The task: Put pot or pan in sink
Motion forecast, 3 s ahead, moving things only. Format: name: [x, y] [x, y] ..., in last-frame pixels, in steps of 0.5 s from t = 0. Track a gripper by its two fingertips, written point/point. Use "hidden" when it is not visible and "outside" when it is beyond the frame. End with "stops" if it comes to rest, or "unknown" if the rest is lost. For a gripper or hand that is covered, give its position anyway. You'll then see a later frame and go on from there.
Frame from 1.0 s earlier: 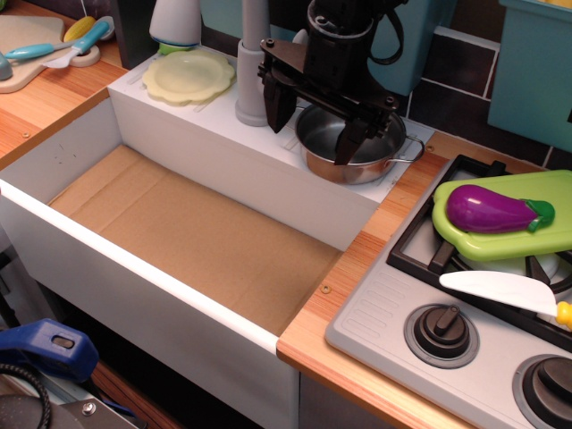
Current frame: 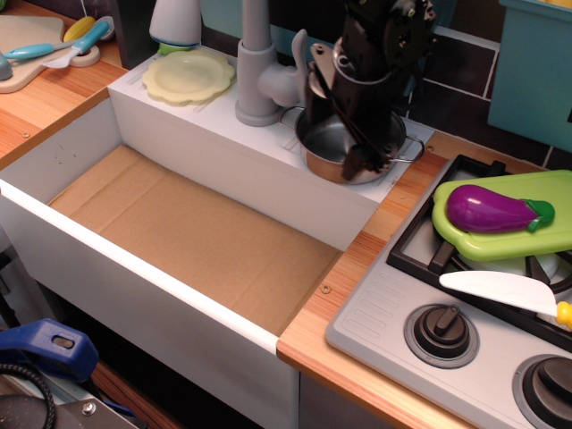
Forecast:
small steel pot: [351, 142] [351, 142] [351, 142] [332, 145] [299, 150] [261, 177] [227, 214]
black robot gripper: [312, 124]/[347, 179] [326, 153]/[360, 204] [341, 164]/[366, 215] [343, 175]/[356, 206] [327, 181]/[334, 200] [298, 207]/[306, 223] [270, 240]/[279, 252]

